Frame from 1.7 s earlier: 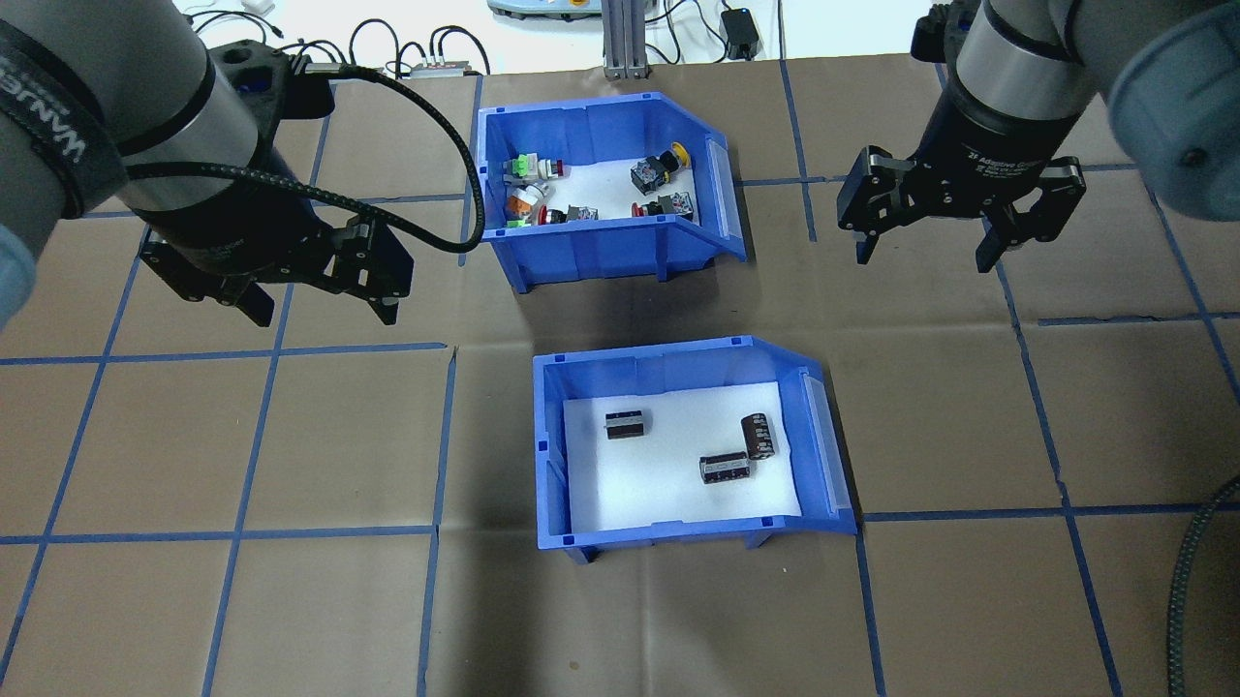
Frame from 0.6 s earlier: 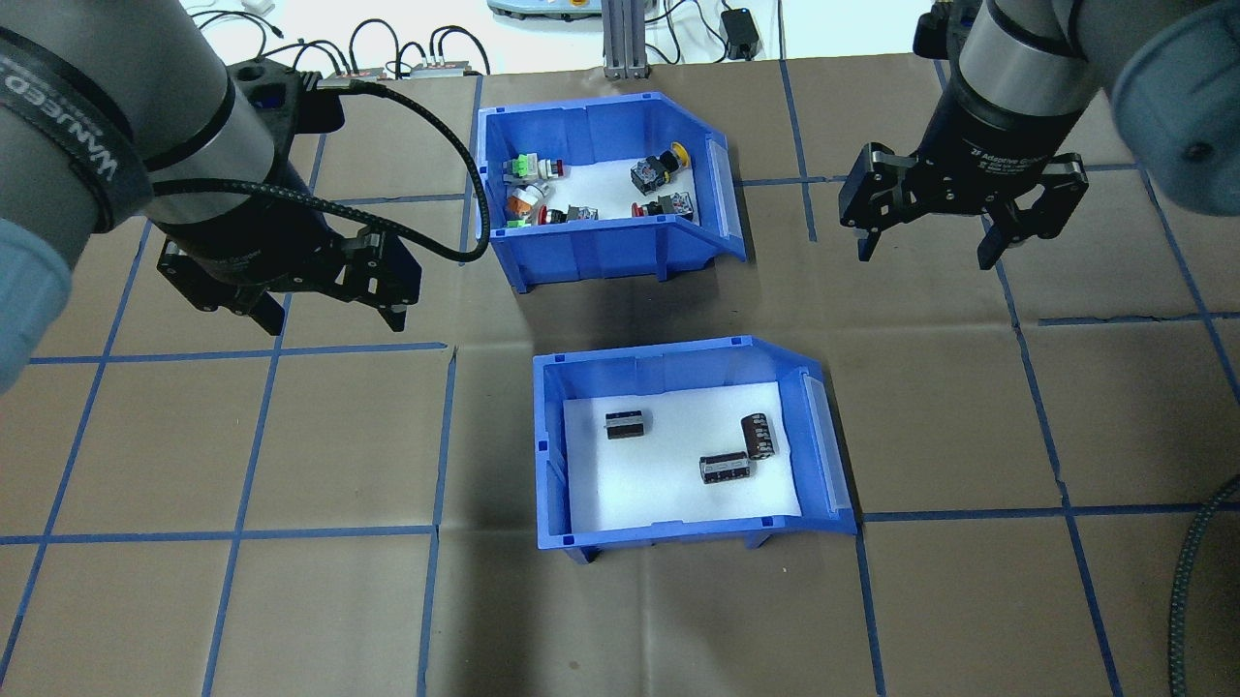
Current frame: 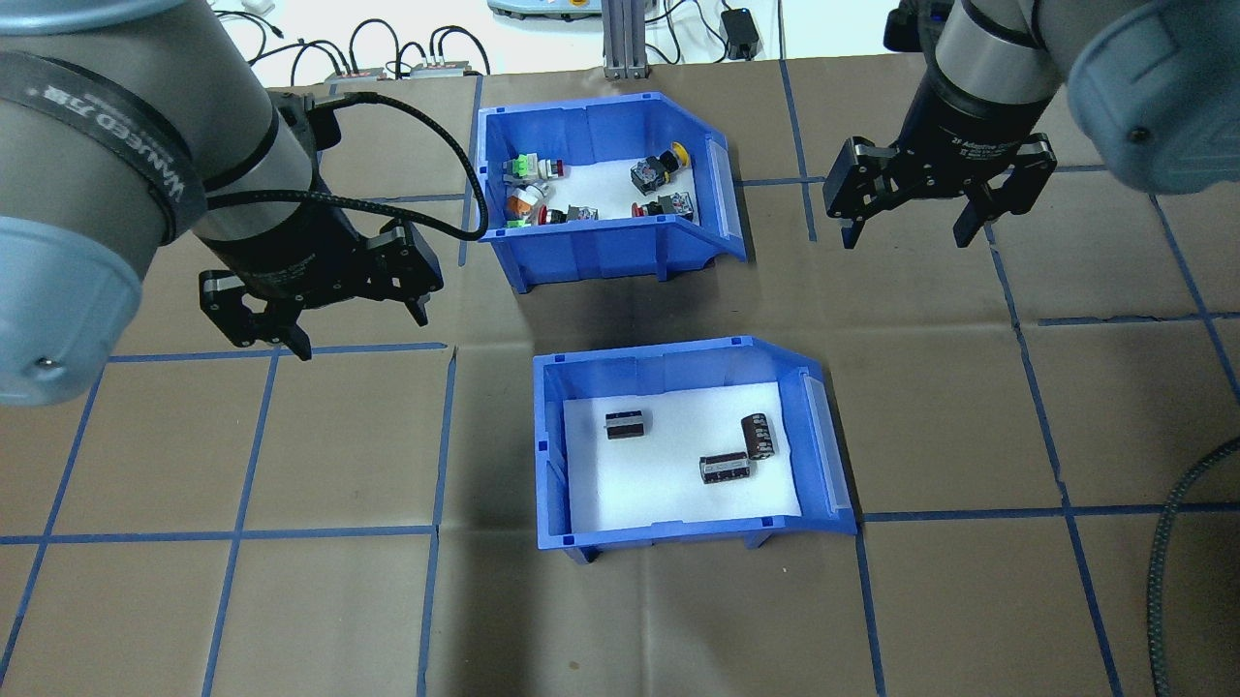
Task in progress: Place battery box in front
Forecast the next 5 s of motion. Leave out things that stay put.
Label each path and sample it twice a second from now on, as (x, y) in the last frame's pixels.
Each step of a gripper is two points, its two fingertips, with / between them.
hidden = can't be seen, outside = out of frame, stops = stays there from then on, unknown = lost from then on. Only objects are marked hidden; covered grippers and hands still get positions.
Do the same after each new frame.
blue bin with black batteries: (690, 445) (690, 445) (690, 445) (690, 445) (690, 445) (690, 445) (688, 442) (680, 440) (663, 441) (628, 443) (576, 437)
blue bin with colorful push buttons: (606, 190) (606, 190) (606, 190) (606, 190) (606, 190) (606, 190) (606, 190) (606, 190) (606, 190) (611, 185) (661, 147)
robot's left gripper: (312, 351)/(418, 319) (442, 483)/(506, 403) (571, 571)/(598, 478) (624, 576)/(636, 485) (671, 576)/(677, 494) (686, 540)/(686, 540) (692, 535)/(692, 535) (691, 533)/(691, 533) (667, 545)/(667, 545) (629, 543)/(629, 543) (569, 541)/(569, 541)
robot's right gripper: (852, 240)/(956, 239) (832, 239)/(915, 199) (797, 217)/(850, 155) (713, 182)/(739, 114) (618, 208)/(626, 137) (594, 243)/(594, 177) (585, 258)/(585, 196) (587, 270)/(586, 212) (574, 263)/(574, 244) (582, 240)/(581, 239) (610, 197)/(610, 197)

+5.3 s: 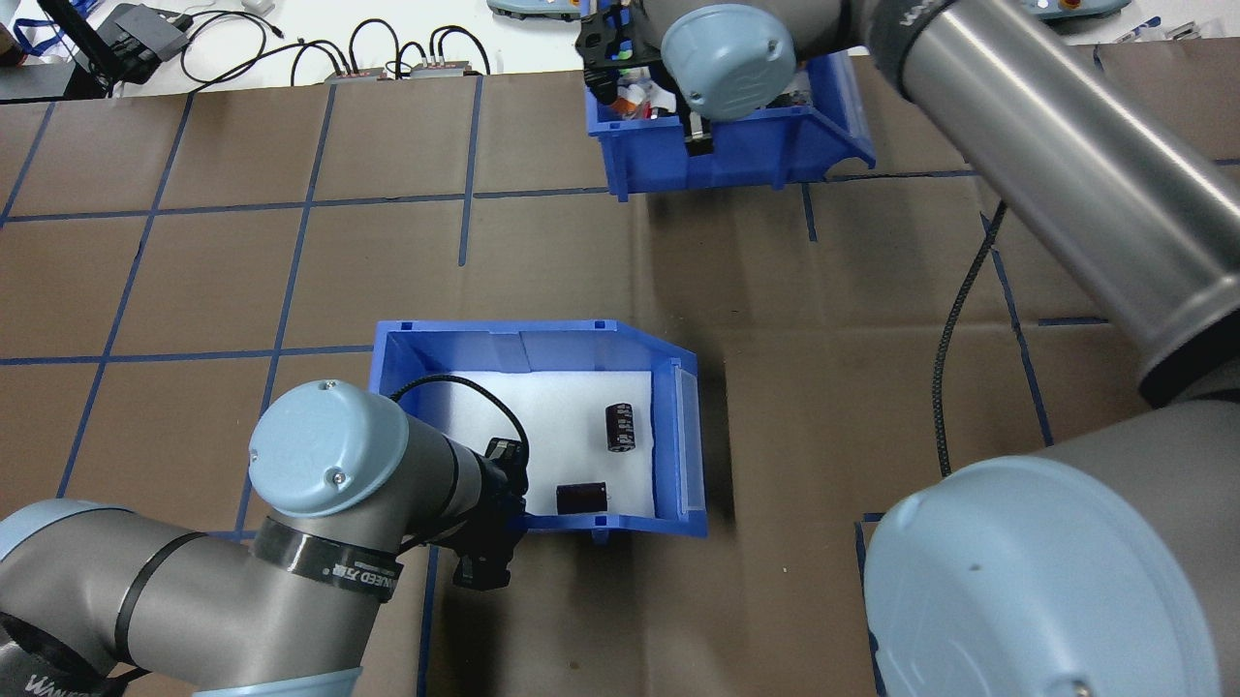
blue bin with black batteries: (537, 428) (486, 380) (459, 306) (501, 258) (596, 233) (641, 228) (634, 228) (622, 228) stops
blue bin with colorful push buttons: (725, 101) (875, 89) (974, 148) (999, 215) (1013, 226) (1032, 231) (1038, 248) (1021, 300) (944, 363) (854, 392) (772, 418)
robot's left gripper: (526, 527)/(526, 527) (472, 471)/(472, 471) (435, 386)/(435, 386) (496, 333)/(496, 333) (595, 296)/(595, 296) (635, 296)/(636, 291) (601, 312)/(617, 263) (566, 308)/(590, 244) (483, 305)/(537, 242) (333, 272)/(427, 240) (273, 224)/(371, 239)
robot's right gripper: (698, 140)/(698, 140) (866, 128)/(866, 128) (976, 198)/(976, 197) (1023, 276)/(1023, 276) (1029, 287)/(1029, 286) (1057, 293)/(1057, 291) (1064, 305)/(1064, 303) (1059, 374)/(1059, 373) (978, 442)/(977, 440) (867, 483)/(866, 480) (757, 512)/(756, 510)

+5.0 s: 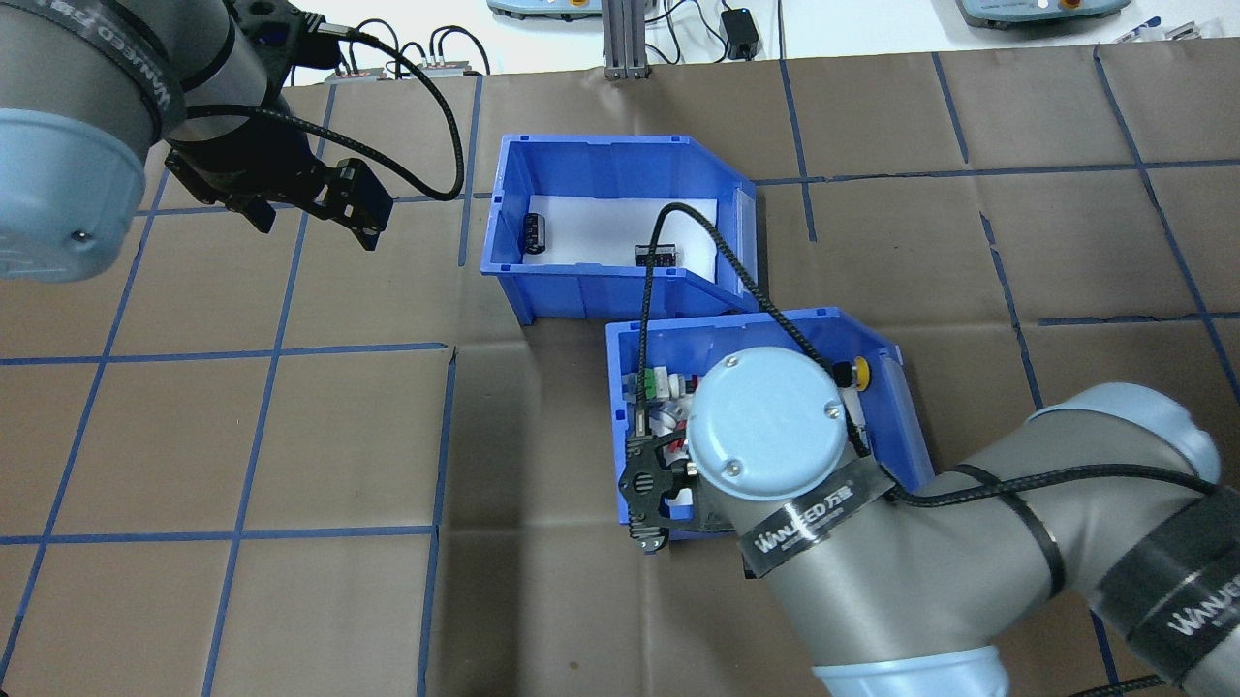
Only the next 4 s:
blue bin with colorful push buttons: (765, 420) (728, 435) (717, 443) (712, 447) stops
robot's left gripper: (272, 222)/(369, 239) (244, 211)/(336, 234) (251, 231)/(345, 242) (249, 240)/(343, 249) (244, 259)/(340, 267) (245, 277)/(341, 285) stops
robot's right gripper: (749, 514)/(749, 511) (706, 524)/(705, 520) (694, 535)/(693, 527) (681, 581)/(681, 490) (672, 529)/(674, 435) (777, 438)/(801, 341) (949, 341)/(1033, 273) (942, 296)/(1056, 294) (915, 258)/(1024, 271)

